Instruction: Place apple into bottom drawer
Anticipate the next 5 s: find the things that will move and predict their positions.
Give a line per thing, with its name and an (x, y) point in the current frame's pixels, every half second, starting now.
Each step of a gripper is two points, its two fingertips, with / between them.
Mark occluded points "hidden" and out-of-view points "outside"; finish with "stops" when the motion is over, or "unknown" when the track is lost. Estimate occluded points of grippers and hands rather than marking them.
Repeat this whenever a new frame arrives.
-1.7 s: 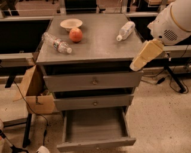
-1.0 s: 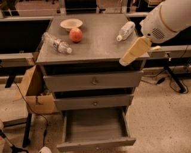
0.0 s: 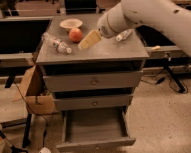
red apple: (76, 35) (76, 35) (76, 35) (76, 35) (76, 35) (76, 35) (77, 34) (78, 32) (81, 30) (89, 31) (98, 31)
robot gripper: (80, 48)/(100, 18) (68, 41)/(88, 17) (63, 37)/(83, 16) (62, 34)/(82, 16) (61, 31)/(81, 16) (62, 33)/(81, 18) (66, 35)/(80, 22) (70, 35)/(79, 25) (74, 33)/(79, 25) (83, 35)/(89, 25) (92, 37)/(99, 25)

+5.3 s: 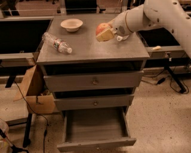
red apple: (104, 31) (103, 33) (101, 47) (99, 65) (93, 83) (90, 99) (90, 107) (91, 117) (89, 122) (86, 124) (84, 126)
robot gripper: (98, 39)/(105, 25) (97, 41)/(104, 27) (95, 54)/(103, 40) (92, 71)/(100, 58) (87, 90)/(94, 77) (84, 105)/(91, 92) (84, 113)/(91, 101) (85, 122)/(92, 111) (84, 126)/(90, 117) (81, 128)/(88, 120) (79, 129)/(86, 122)

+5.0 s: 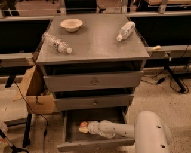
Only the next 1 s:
red apple: (84, 126) (87, 128) (90, 135)
robot gripper: (79, 129)/(86, 122) (80, 130)/(90, 121) (78, 132)/(95, 119)

